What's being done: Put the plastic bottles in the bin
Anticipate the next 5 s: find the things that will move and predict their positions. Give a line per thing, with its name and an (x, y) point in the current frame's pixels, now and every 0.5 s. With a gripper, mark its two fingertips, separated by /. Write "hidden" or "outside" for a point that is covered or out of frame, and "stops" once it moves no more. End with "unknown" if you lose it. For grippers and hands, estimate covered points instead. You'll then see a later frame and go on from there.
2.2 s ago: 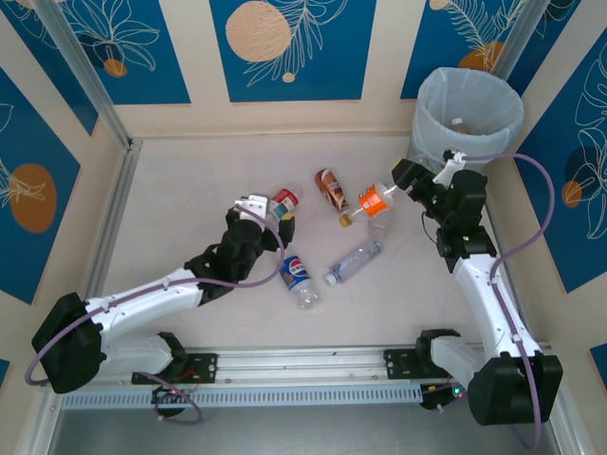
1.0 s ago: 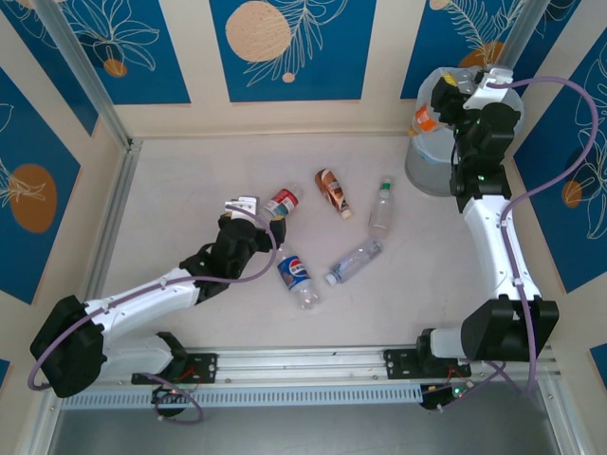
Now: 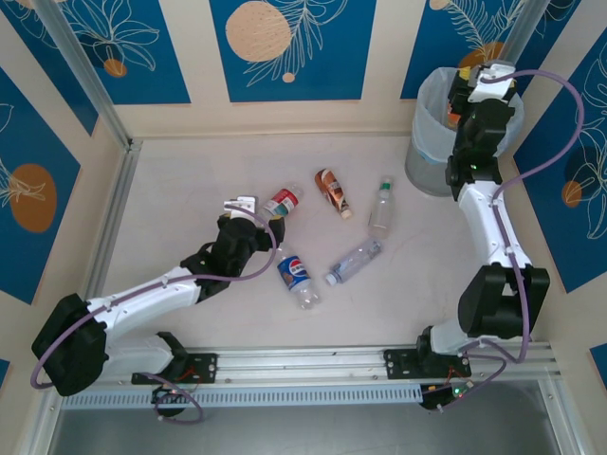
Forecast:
orange-label plastic bottle: (469, 101) (462, 113) (457, 117) (453, 117) stops
robot's left gripper: (240, 215)/(275, 217) (240, 215)/(274, 217) (239, 218)/(273, 219) (239, 220)/(273, 220) (239, 220)/(273, 220) (229, 227)/(264, 224) (222, 226)/(256, 224) (233, 219)/(263, 230) (233, 222)/(257, 235) (240, 232)/(257, 244) (244, 233)/(258, 242)
robot's right gripper: (472, 70)/(502, 76) (466, 86)/(492, 91) (463, 94)/(487, 100) (454, 106)/(482, 113) (453, 99)/(487, 108) (451, 90)/(486, 102) (445, 85)/(481, 97) (445, 77)/(482, 91) (438, 83)/(474, 98) (384, 136)/(414, 147) (378, 157)/(405, 171)

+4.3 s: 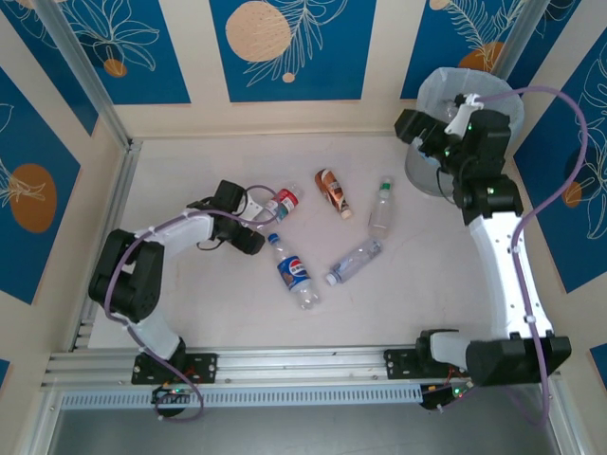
red-capped water bottle: (277, 209) (277, 207) (278, 206) (281, 202) (288, 192) (295, 182) (300, 187) (305, 191) (309, 196) stops
robot's left gripper: (237, 231)/(257, 244) (242, 234)/(257, 245) (247, 234)/(255, 240) (248, 233)/(255, 238) (257, 227)/(264, 231) (275, 227)/(280, 231) (285, 231)/(288, 235) (294, 239)/(296, 243) (295, 238)/(297, 242) (292, 227)/(300, 238) (288, 217)/(301, 234)
robot's right gripper: (404, 115)/(435, 127) (379, 154)/(407, 167) (376, 157)/(403, 171) (369, 160)/(395, 173) (342, 183)/(366, 199) (324, 177)/(344, 190) (310, 172)/(326, 181) (301, 174)/(313, 175) (304, 175)/(311, 176) stops

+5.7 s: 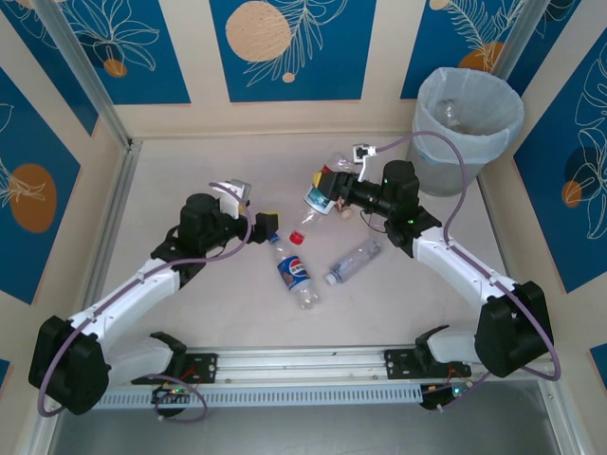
red-capped water bottle: (322, 196) (336, 192) (374, 170) (423, 142) (464, 123) (476, 115) (483, 110) (484, 104) (469, 98) (458, 95) (453, 99)
robot's left gripper: (250, 203)/(277, 214) (217, 204)/(251, 204) (205, 214)/(239, 210) (203, 217)/(237, 212) (205, 220)/(238, 215) (208, 223)/(241, 217) (210, 224)/(243, 218) stops
robot's right gripper: (316, 176)/(325, 175) (331, 172)/(343, 172) (366, 149)/(382, 149) (421, 122)/(437, 128) (478, 101)/(487, 114) (517, 104)/(516, 119) (507, 97)/(508, 111) (505, 89)/(506, 102) (483, 81)/(487, 93) (478, 71)/(489, 83) (464, 53)/(483, 62)

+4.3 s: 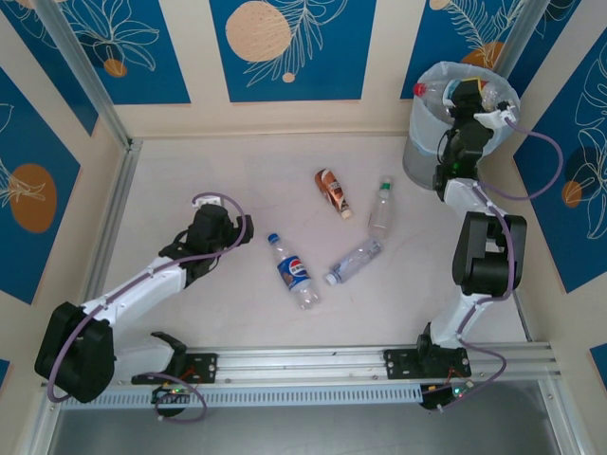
red-capped water bottle: (460, 94) (455, 97) (451, 101) (446, 104) (442, 105) (438, 106) stops
robot's left gripper: (211, 226)/(243, 221) (212, 227)/(244, 221) (213, 227)/(245, 221) (213, 227)/(245, 221) (213, 229)/(246, 224) (219, 234)/(250, 227) (222, 233)/(254, 226) (227, 232)/(258, 226) (231, 232)/(261, 227) (233, 231)/(263, 226) (236, 228)/(266, 223)
robot's right gripper: (477, 77)/(484, 90) (476, 53)/(494, 63) (458, 76)/(476, 84) (461, 61)/(491, 81) (445, 73)/(475, 91) (407, 85)/(440, 98) (345, 152)/(373, 148) (323, 178)/(347, 170) (318, 190)/(336, 182) (320, 197)/(336, 190) (320, 197)/(334, 191)

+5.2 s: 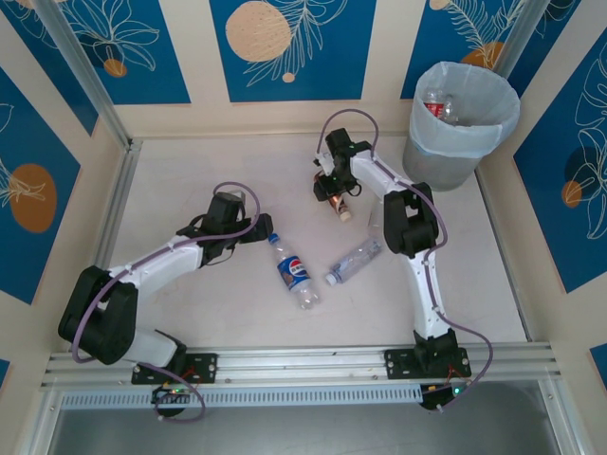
brown coffee bottle: (333, 194) (348, 171) (362, 148) (401, 118) (441, 104) (470, 96) (477, 97) hidden hidden hidden hidden
robot's left gripper: (236, 228)/(266, 223) (235, 229)/(265, 224) (235, 229)/(265, 224) (235, 229)/(265, 224) (235, 231)/(265, 225) (238, 232)/(268, 226) (238, 232)/(268, 226) (238, 232)/(268, 226) (239, 233)/(268, 227) (242, 231)/(271, 225) (252, 228)/(281, 226)
robot's right gripper: (321, 196)/(334, 190) (328, 177)/(342, 172) (350, 145)/(366, 140) (390, 107)/(407, 109) (441, 83)/(454, 92) (476, 83)/(482, 98) (481, 79)/(489, 102) (479, 78)/(490, 104) (458, 69)/(478, 96) (408, 99)/(437, 118) (376, 146)/(409, 154)

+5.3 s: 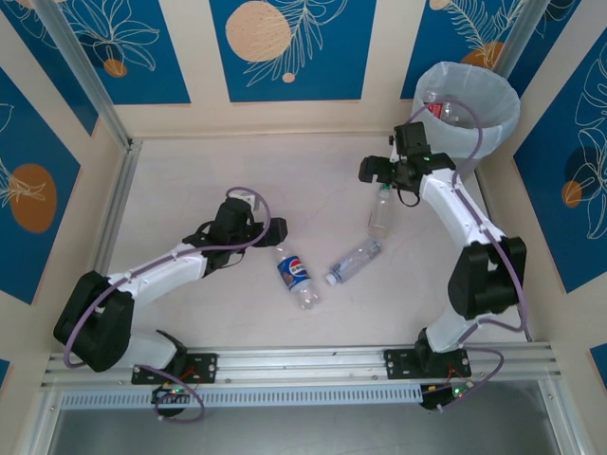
clear bottle with green neck band: (381, 209) (381, 209) (381, 209) (381, 209) (380, 205) (376, 185) (380, 165) (392, 131) (420, 87) (457, 84) (475, 93)
robot's right gripper: (367, 173)/(400, 179) (371, 193)/(403, 197) (369, 196)/(401, 200) (370, 206)/(391, 208) (369, 204)/(387, 205) (365, 184)/(384, 183) (369, 161)/(389, 159) (376, 131)/(397, 125) (408, 73)/(433, 64) (438, 85)/(462, 81) (467, 84)/(492, 85)

